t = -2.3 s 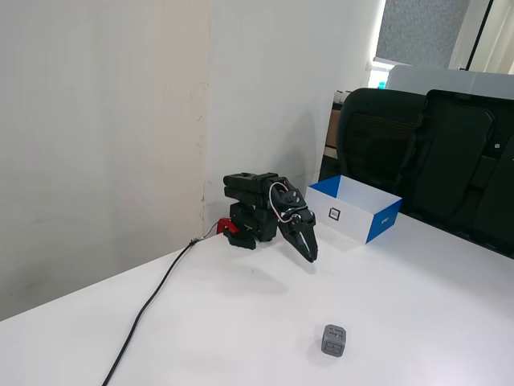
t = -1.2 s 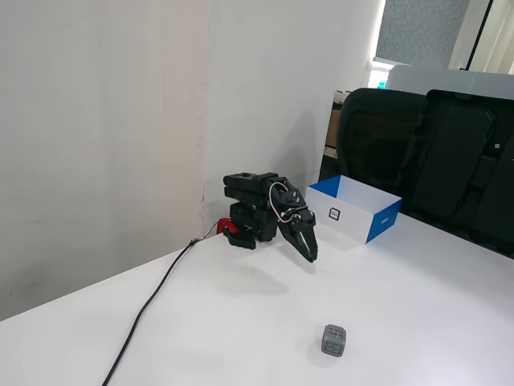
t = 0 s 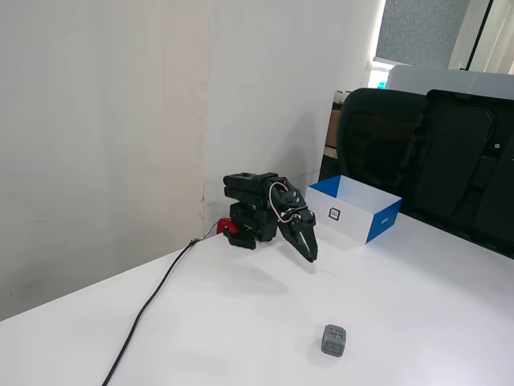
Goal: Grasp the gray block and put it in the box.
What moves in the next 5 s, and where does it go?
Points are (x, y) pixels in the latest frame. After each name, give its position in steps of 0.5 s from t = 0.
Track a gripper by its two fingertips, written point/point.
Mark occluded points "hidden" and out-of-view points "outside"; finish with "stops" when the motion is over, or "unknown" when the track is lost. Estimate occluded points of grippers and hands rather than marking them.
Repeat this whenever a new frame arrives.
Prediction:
black robot gripper: (312, 261)/(316, 259) (312, 261)/(316, 259) (310, 262)/(314, 260) (310, 264)/(314, 262) (310, 265)/(314, 264) (308, 269)/(313, 268) (312, 279)/(333, 284) (315, 285)/(336, 294) (319, 286)/(330, 298) (324, 289)/(332, 302) (325, 298)/(333, 314)

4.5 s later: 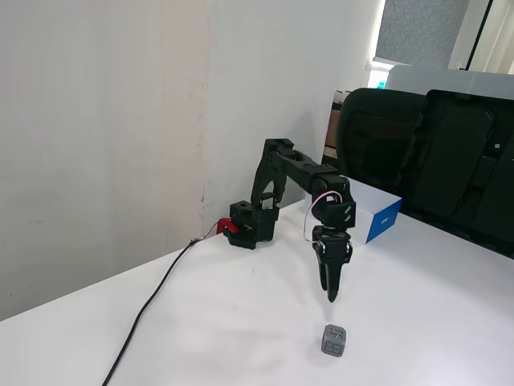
gray block: (333, 340) (333, 340) (333, 340) (333, 340) (333, 340) (333, 340) (333, 340) (337, 330) (333, 326) (342, 293) (353, 254)
black robot gripper: (324, 289)/(332, 302) (325, 298)/(333, 314) (324, 308)/(332, 332) (326, 310)/(335, 336) (328, 313)/(338, 339) (326, 316)/(336, 344) (324, 320)/(333, 349) (326, 323)/(331, 343) (322, 319)/(327, 339) (329, 288)/(339, 304) (341, 253)/(356, 264)

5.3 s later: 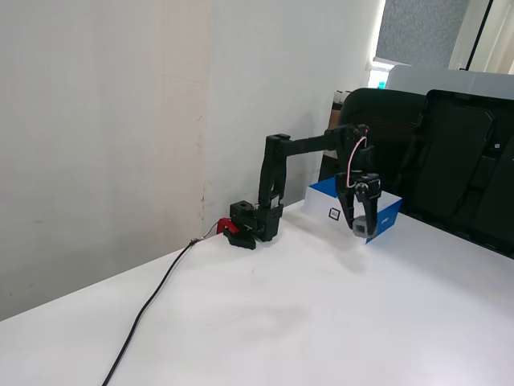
gray block: (363, 227) (362, 199) (360, 190) (358, 181) (357, 175) hidden hidden hidden hidden hidden hidden
black robot gripper: (352, 228)/(370, 235) (353, 203)/(372, 205) (353, 196)/(370, 195) (353, 188)/(367, 185) (354, 182)/(365, 178) (355, 186)/(364, 182) (357, 189)/(364, 186) (354, 196)/(359, 194) (342, 209)/(348, 207) (331, 223)/(337, 220) (323, 246)/(328, 243)

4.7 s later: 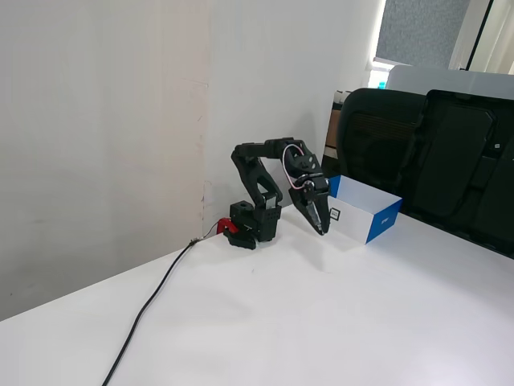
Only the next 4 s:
black robot gripper: (322, 235)/(326, 232) (324, 253)/(328, 249) (334, 249)/(337, 244) (327, 253)/(332, 249) (322, 256)/(327, 253) stops

